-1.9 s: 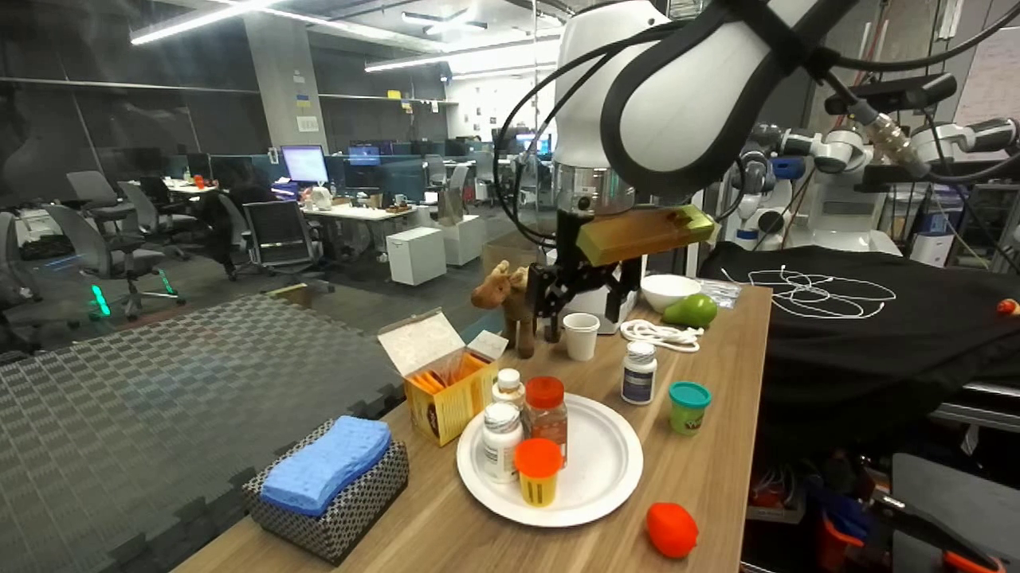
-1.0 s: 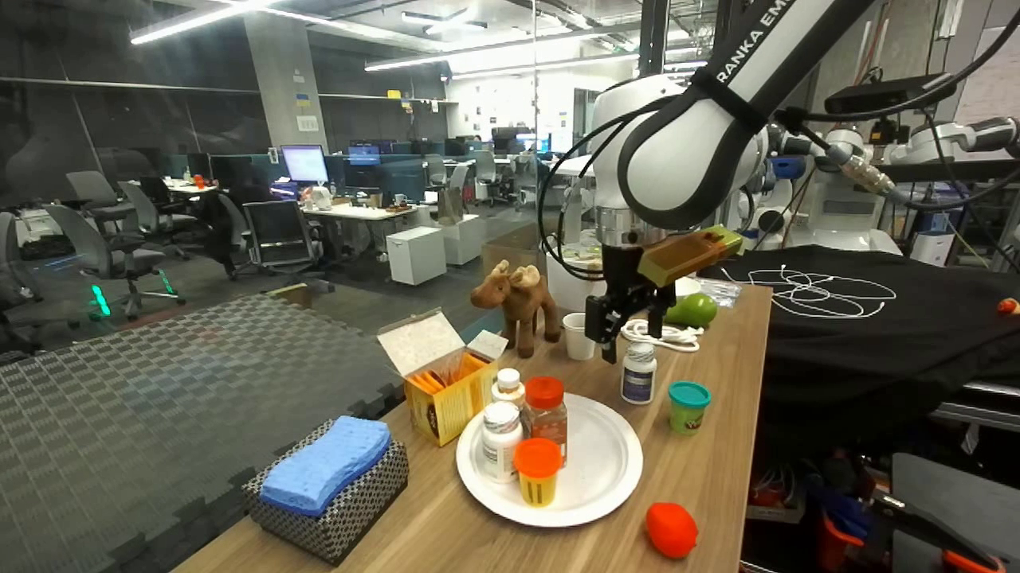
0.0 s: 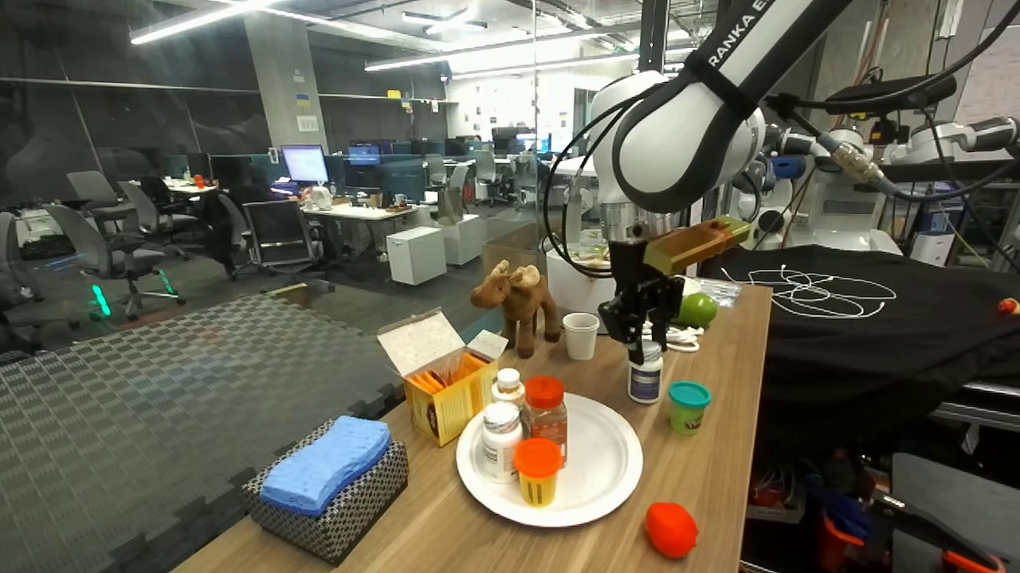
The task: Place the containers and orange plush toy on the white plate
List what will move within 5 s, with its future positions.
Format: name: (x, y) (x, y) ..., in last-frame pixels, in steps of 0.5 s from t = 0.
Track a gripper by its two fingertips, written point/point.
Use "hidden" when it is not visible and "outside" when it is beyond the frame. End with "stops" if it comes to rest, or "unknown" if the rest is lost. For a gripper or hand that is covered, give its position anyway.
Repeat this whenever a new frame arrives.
white pill bottle with blue label: (645, 372) (633, 362) (592, 371) (571, 394) (555, 405) (545, 402) stops
gripper: (659, 350)/(638, 362) (647, 338)/(626, 349) (605, 346)/(582, 359) (586, 368)/(561, 381) (568, 382)/(541, 394) (568, 356)/(520, 371) (599, 306)/(545, 317) (668, 316)/(615, 333) (732, 359)/(679, 382) (728, 387)/(673, 405) (716, 397)/(665, 413)

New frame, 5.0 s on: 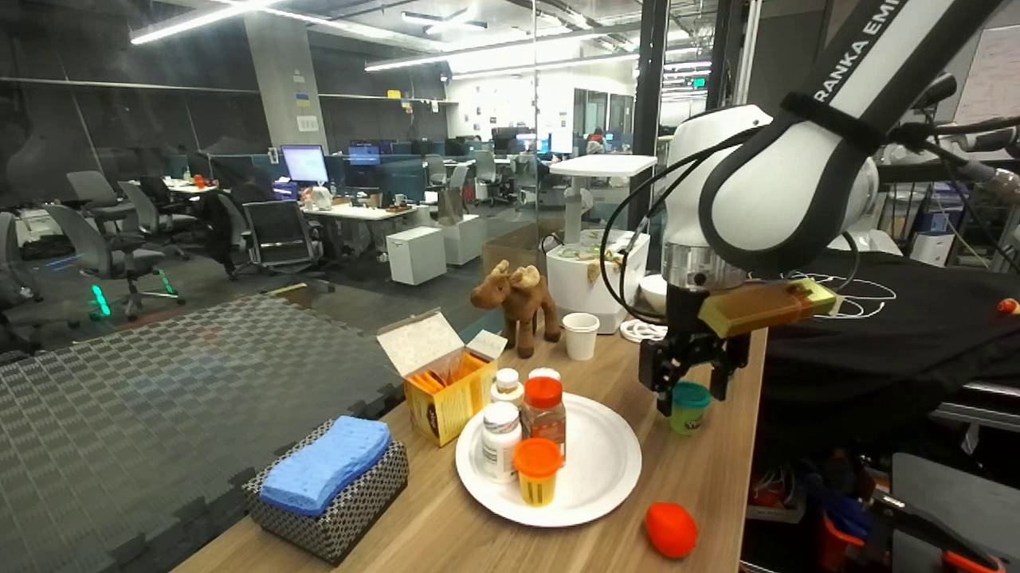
green tub with teal lid: (688, 407) (680, 397) (660, 377) (622, 386) (595, 410) (585, 415) stops
gripper: (716, 397)/(665, 413) (690, 391)/(661, 401) (672, 361)/(643, 370) (628, 374)/(598, 385) (602, 403)/(572, 415) (595, 403)/(559, 415) (605, 360)/(551, 373) (623, 335)/(567, 347) (682, 362)/(619, 383) (732, 447)/(665, 486) (730, 498)/(664, 543)

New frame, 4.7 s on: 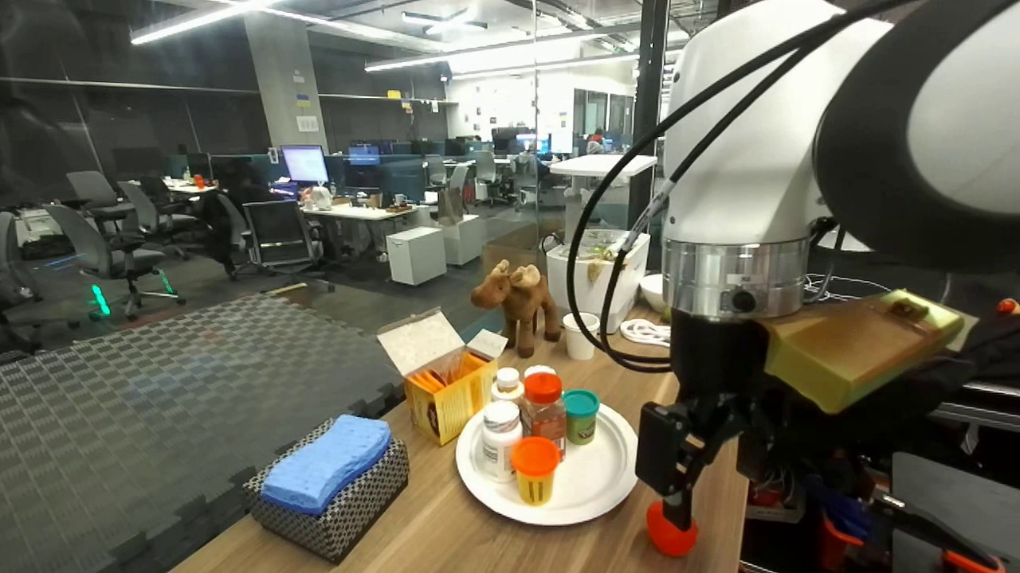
orange plush toy: (671, 530) (671, 530) (671, 530) (672, 530) (675, 527) (662, 492) (638, 473) (607, 465) (581, 462) (570, 476) (569, 474)
gripper: (744, 475)/(678, 519) (724, 510)/(659, 556) (722, 534)/outside (695, 500)/(642, 548) (681, 515)/(653, 540) (682, 497)/(654, 520) (643, 457)/(610, 475) (618, 470)/(584, 486) (602, 443)/(559, 458) (624, 380)/(560, 399) (727, 280)/(676, 309)

